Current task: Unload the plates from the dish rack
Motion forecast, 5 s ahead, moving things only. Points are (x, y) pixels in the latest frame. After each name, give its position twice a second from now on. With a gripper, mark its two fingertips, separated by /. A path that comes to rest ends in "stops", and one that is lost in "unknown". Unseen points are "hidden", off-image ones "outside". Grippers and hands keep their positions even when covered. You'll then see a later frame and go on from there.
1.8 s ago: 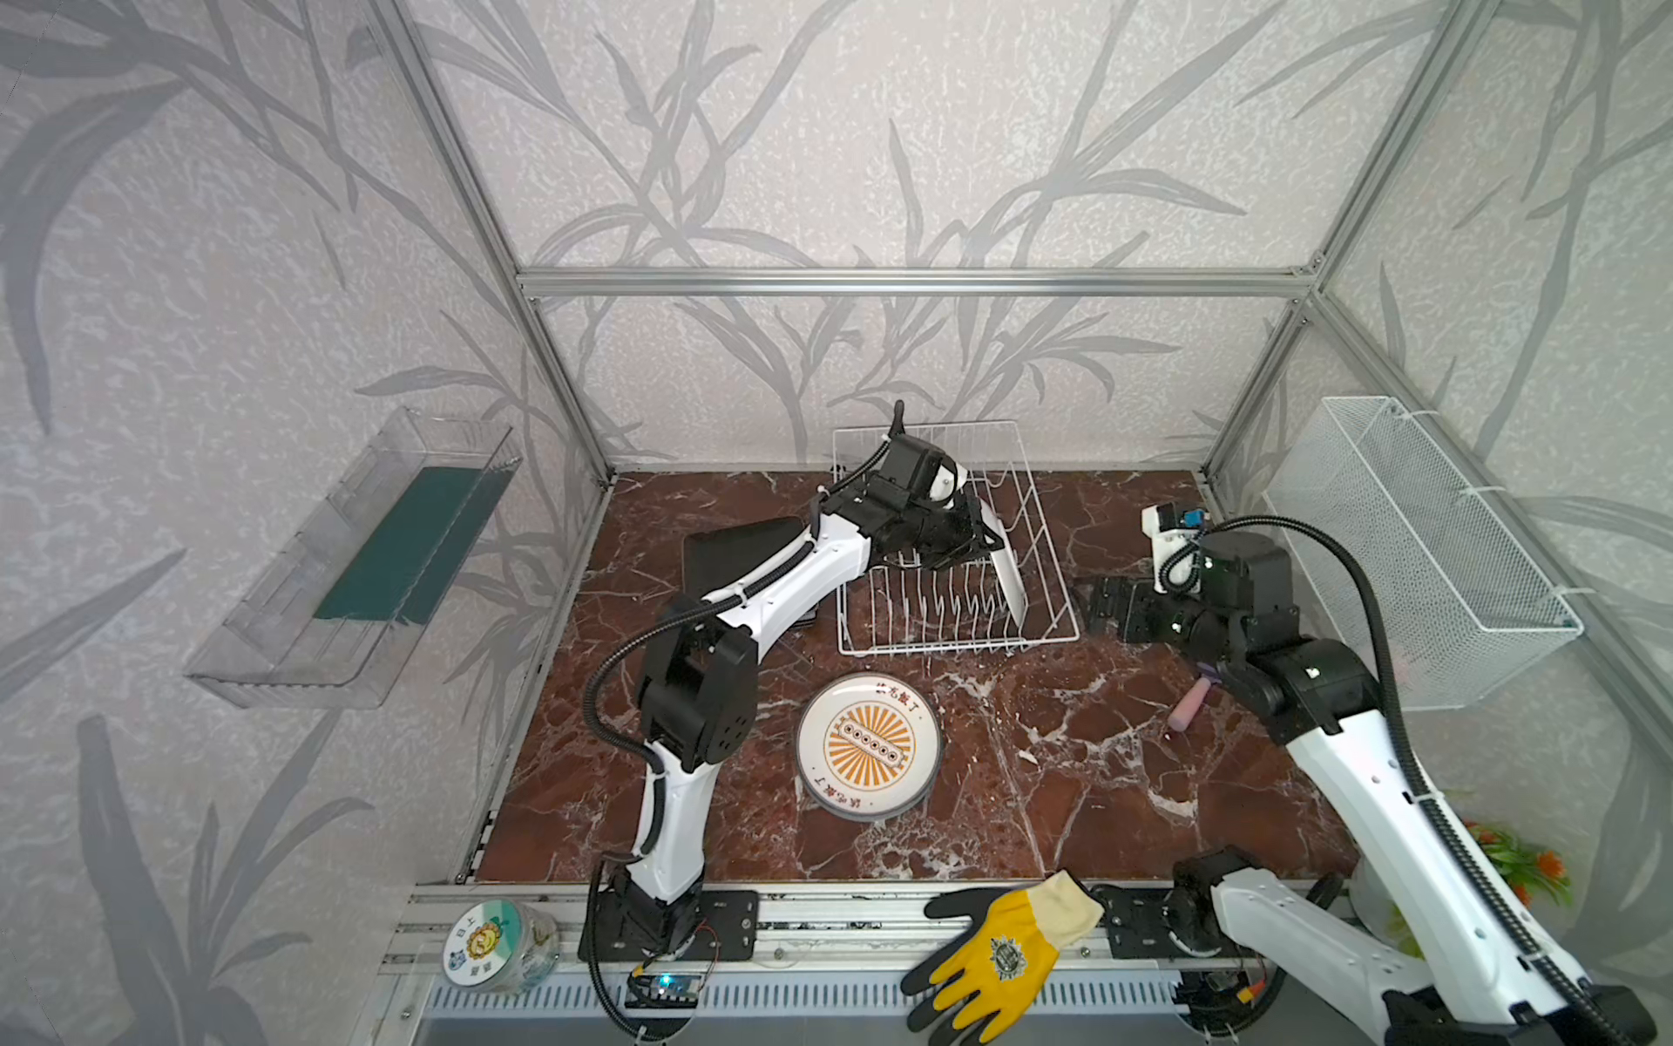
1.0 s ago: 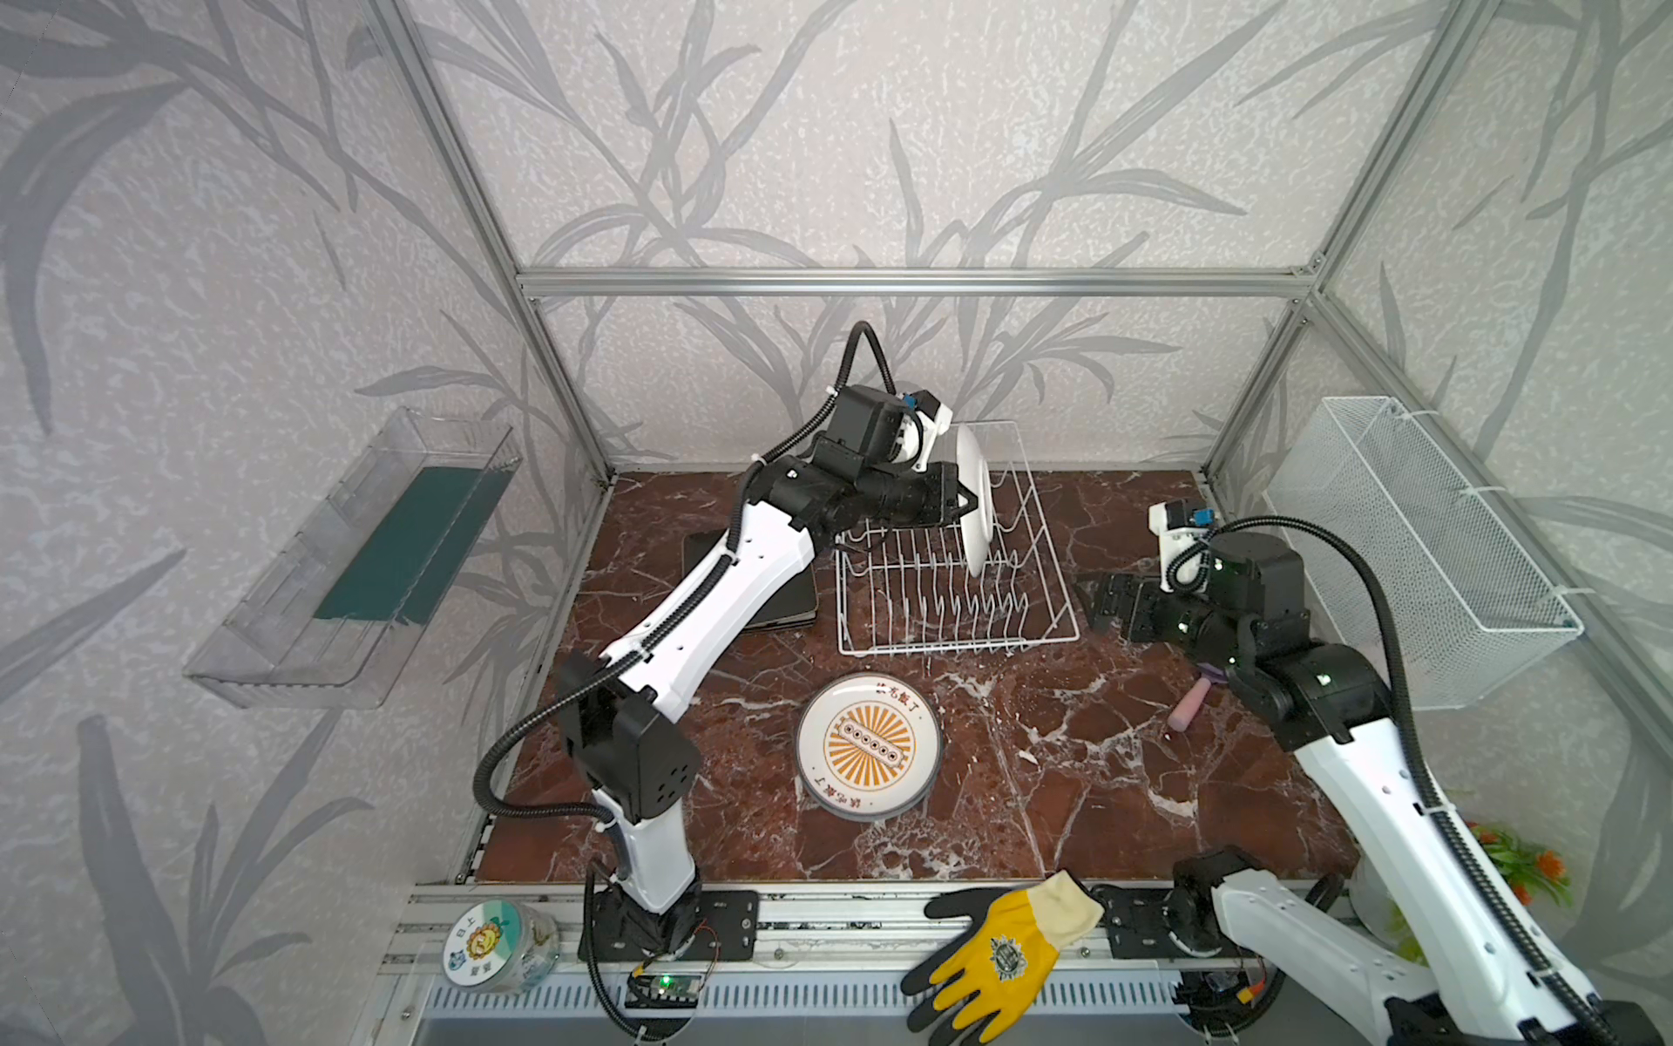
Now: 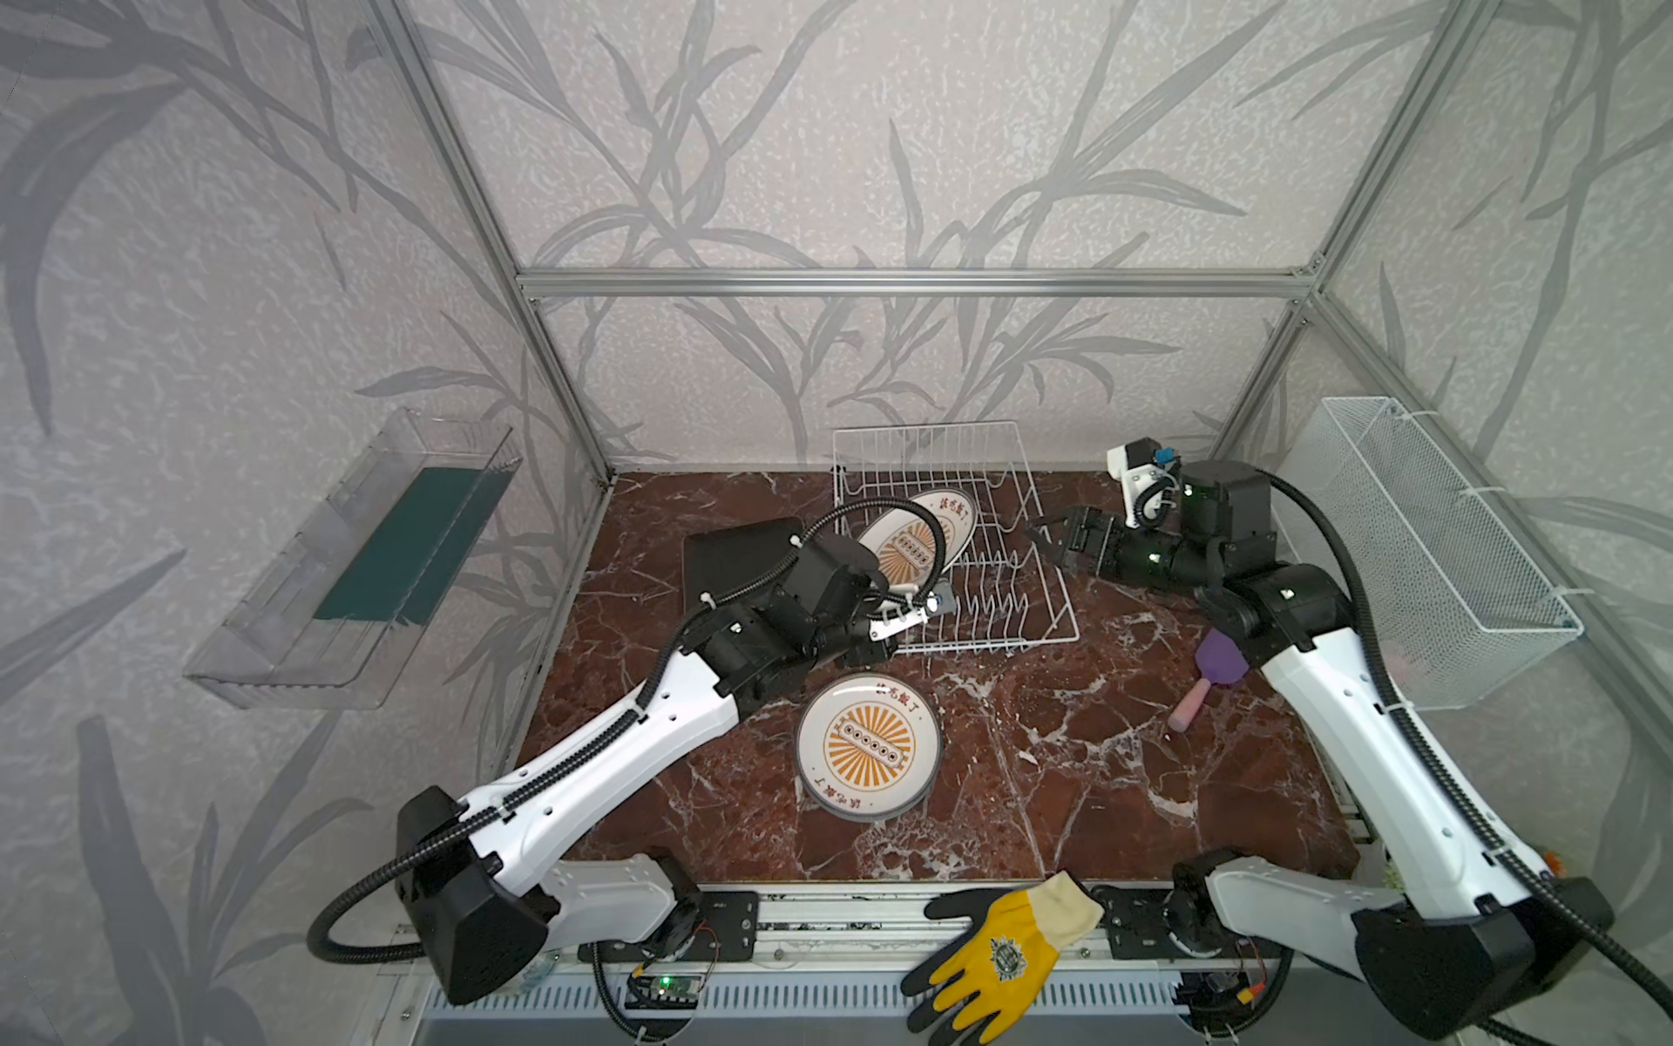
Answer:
white plate with orange sunburst: (915, 541) (928, 544) (933, 554) (938, 550) (956, 540) (989, 561) (983, 638) (944, 711) (910, 743) (889, 746) (876, 748)
robot's left gripper: (890, 598)/(891, 601) (900, 597)/(900, 600) (903, 606)/(903, 609) (901, 601)/(901, 604) (890, 566)/(903, 619) (789, 528)/(852, 585) (786, 605)/(840, 662) (772, 660)/(821, 721) (772, 672)/(820, 733) stops
robot's right gripper: (1026, 527)/(1071, 540) (986, 539)/(1013, 549) (975, 552)/(991, 559) (975, 546)/(981, 550) (1001, 540)/(1005, 542) (1050, 540)/(1054, 542) (1031, 631)/(1035, 633) (986, 720)/(991, 721) (954, 727)/(958, 729) (932, 733)/(937, 735) (918, 732)/(923, 735)

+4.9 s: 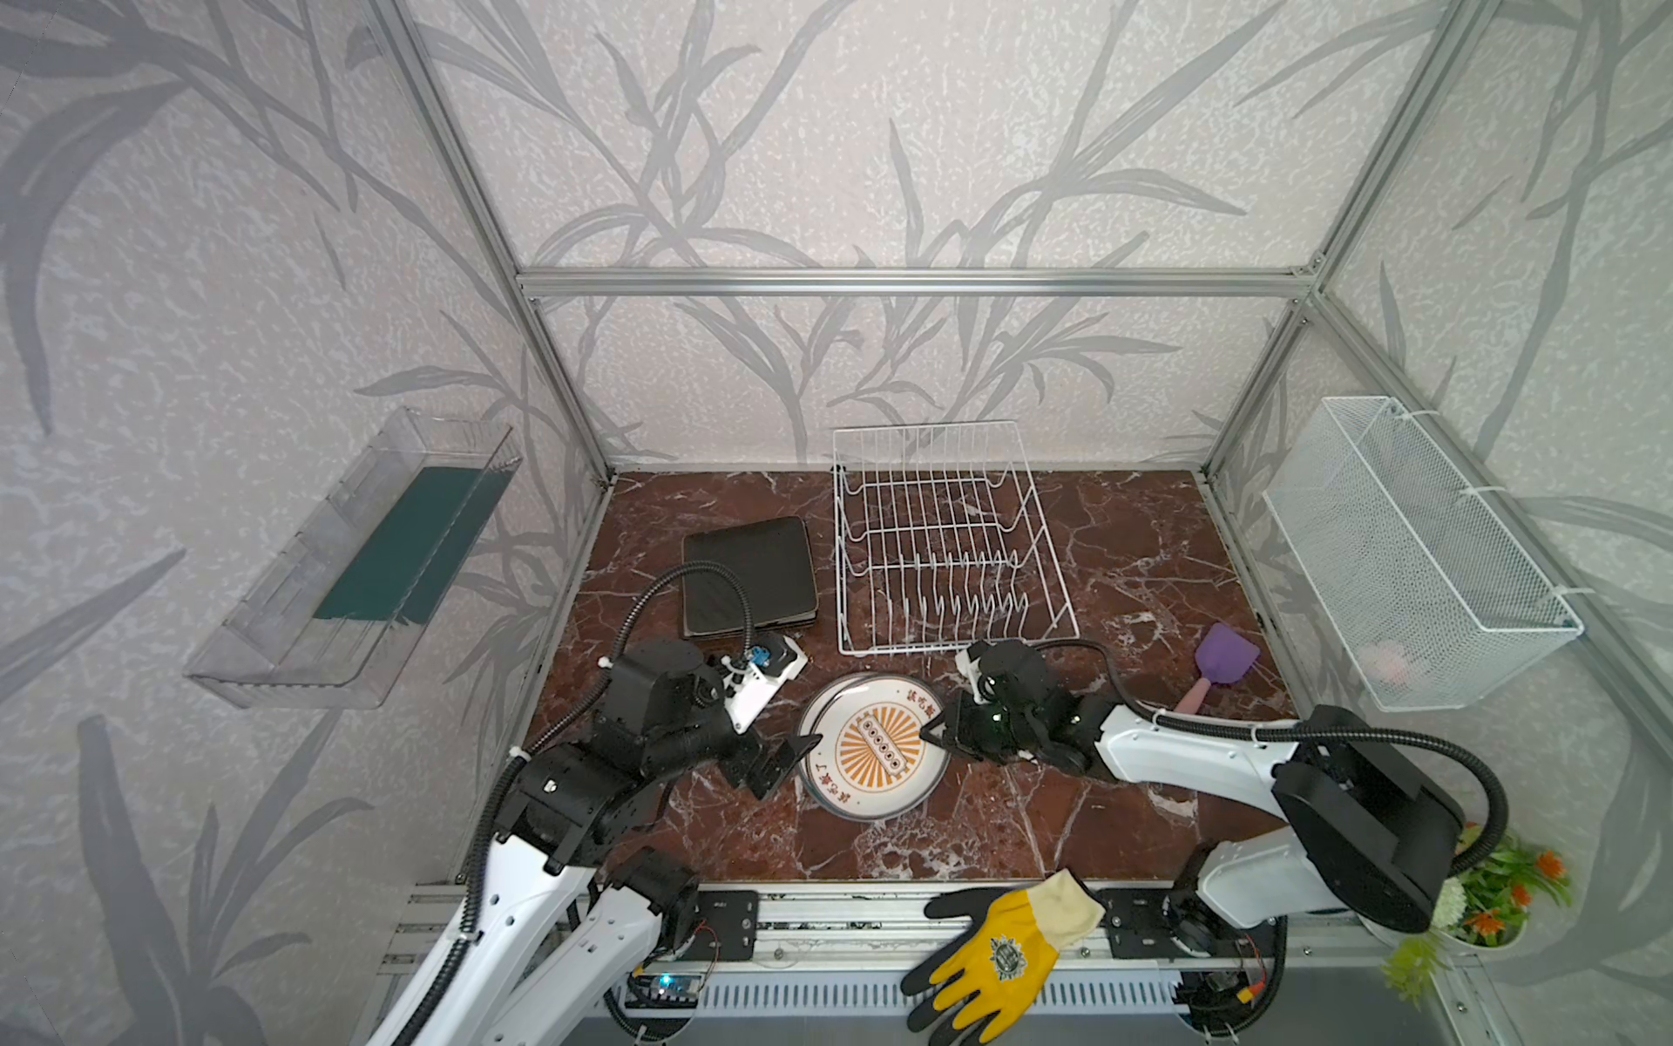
robot's left gripper: (772, 676)/(819, 738) (772, 674)/(819, 735) (775, 677)/(821, 738) (776, 678)/(822, 738) (778, 673)/(826, 732) (768, 630)/(824, 682) (686, 514)/(770, 538) (629, 587)/(707, 577) (629, 630)/(699, 612) stops
robot's right gripper: (921, 734)/(925, 736) (911, 729)/(927, 738) (907, 727)/(939, 743) (897, 725)/(941, 745) (891, 723)/(948, 744) (918, 701)/(979, 704) (1043, 595)/(1117, 584) (1132, 606)/(1211, 613) (1126, 628)/(1199, 639) (1104, 618)/(1171, 625) (1081, 612)/(1145, 610)

